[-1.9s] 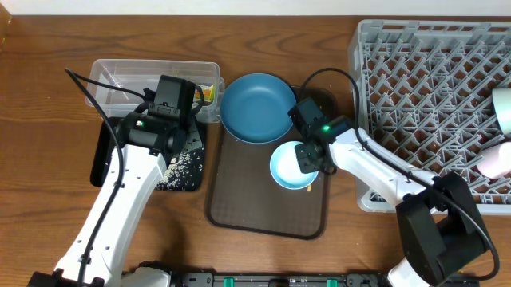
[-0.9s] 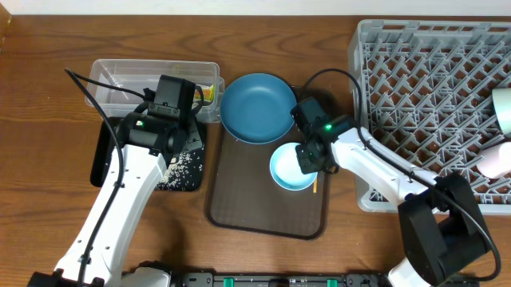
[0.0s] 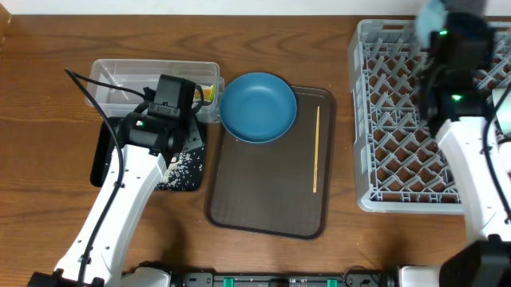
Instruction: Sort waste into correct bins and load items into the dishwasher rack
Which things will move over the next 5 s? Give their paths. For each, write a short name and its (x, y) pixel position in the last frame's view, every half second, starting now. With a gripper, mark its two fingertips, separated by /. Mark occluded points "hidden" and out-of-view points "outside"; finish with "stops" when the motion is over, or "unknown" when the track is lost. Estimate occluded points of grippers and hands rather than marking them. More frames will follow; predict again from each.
small light blue bowl: (435, 22) hidden hidden hidden (498, 48) (483, 60) (479, 65) stops
dark blue plate: (258, 108) (258, 108) (258, 108) (258, 108) (258, 108) (258, 108) (258, 108) (259, 110) (283, 99) (396, 43) (461, 38)
robot's right gripper: (492, 21)/(492, 21) outside outside outside (491, 63)/(499, 61) (484, 50)/(499, 49) (362, 59)/(380, 56) (289, 95)/(303, 93) (302, 99)/(302, 99) (446, 13)/(446, 13) (509, 33)/(509, 33)

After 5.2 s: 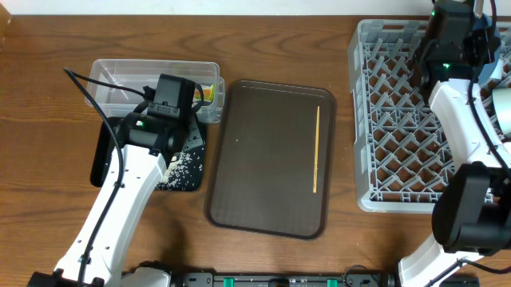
dark blue plate: (474, 49) (465, 54) (442, 63) (420, 71) (402, 78) stops
wooden chopstick: (316, 149) (316, 149) (316, 149) (316, 149) (316, 149) (316, 149) (315, 149) (314, 149) (342, 107) (374, 128) (376, 137)
robot's right gripper: (501, 42)/(501, 42) (481, 50)/(482, 49) (439, 74)/(446, 73) (411, 69)/(436, 68) (334, 95)/(354, 91) (306, 141)/(323, 139) (308, 154)/(317, 153) (314, 152)/(314, 152) (346, 112)/(346, 112) (375, 127)/(375, 127) (377, 137)/(377, 137)

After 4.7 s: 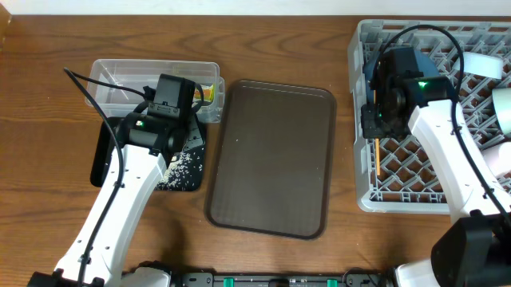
dark blue plate: (402, 81) (402, 81) (402, 81) (402, 74) (403, 70) (403, 69) (405, 73) stops
wooden chopstick: (376, 130) (375, 142) (374, 150) (369, 138) (366, 131) (366, 131) (371, 136) (376, 141) stops
robot's left gripper: (164, 138)/(190, 131) (164, 138)/(190, 131) (165, 138)/(191, 132) (176, 130)/(203, 128) (184, 127)/(211, 127) (184, 130)/(210, 130) (184, 130)/(210, 130) (184, 130)/(211, 130) (185, 124)/(212, 124) (176, 125)/(202, 124) (163, 131)/(190, 128)
robot's right gripper: (377, 129)/(377, 129) (375, 141)/(377, 141) (371, 139)/(379, 139) (361, 117)/(378, 119) (358, 106)/(370, 106) (343, 125)/(343, 125) (354, 151)/(354, 151) (362, 154)/(362, 154) (356, 108)/(366, 107) (382, 98)/(409, 101) (399, 122)/(433, 129)

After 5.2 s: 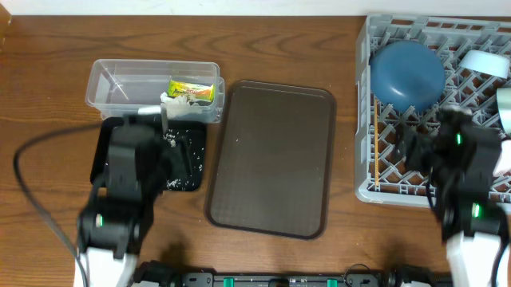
robot's left gripper: (158, 142)/(187, 140) (150, 156)/(190, 154) stops
robot's right gripper: (399, 130)/(443, 138) (393, 161)/(437, 169) (386, 187)/(428, 196) (386, 187)/(428, 196) (387, 187)/(430, 196) (386, 184)/(430, 189) (380, 175)/(424, 177) (384, 157)/(429, 159) (382, 161)/(426, 164) stops

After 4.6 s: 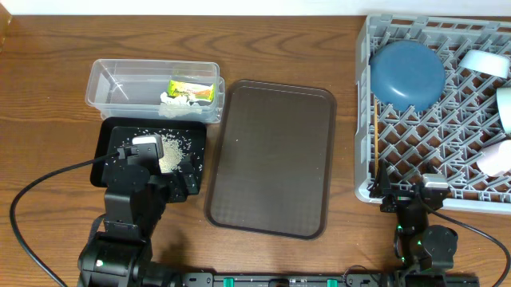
robot's left gripper: (149, 158)/(192, 155) (149, 158)/(192, 155) (149, 158)/(192, 155) (149, 158)/(192, 155) (149, 158)/(192, 155) (149, 158)/(192, 155) (138, 154)/(183, 152) (143, 161)/(185, 160) (154, 161)/(196, 167) stops

